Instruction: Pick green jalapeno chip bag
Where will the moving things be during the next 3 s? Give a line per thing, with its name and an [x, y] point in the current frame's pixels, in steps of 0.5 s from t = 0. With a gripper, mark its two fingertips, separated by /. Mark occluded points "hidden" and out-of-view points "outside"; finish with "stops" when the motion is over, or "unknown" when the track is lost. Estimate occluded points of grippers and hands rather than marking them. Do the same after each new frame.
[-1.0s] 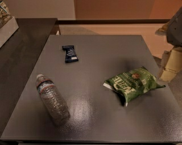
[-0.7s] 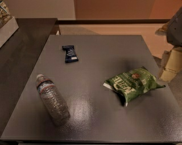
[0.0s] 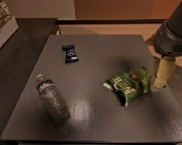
green jalapeno chip bag: [133, 84] [133, 84] [133, 84] [134, 85] [135, 85] [135, 77] [134, 66]
robot gripper: [155, 89]/[146, 43] [151, 96]/[140, 52] [147, 104]/[135, 60] [140, 98]/[133, 71] [138, 93]/[133, 77] [139, 82]/[135, 68] [139, 71]/[135, 56]

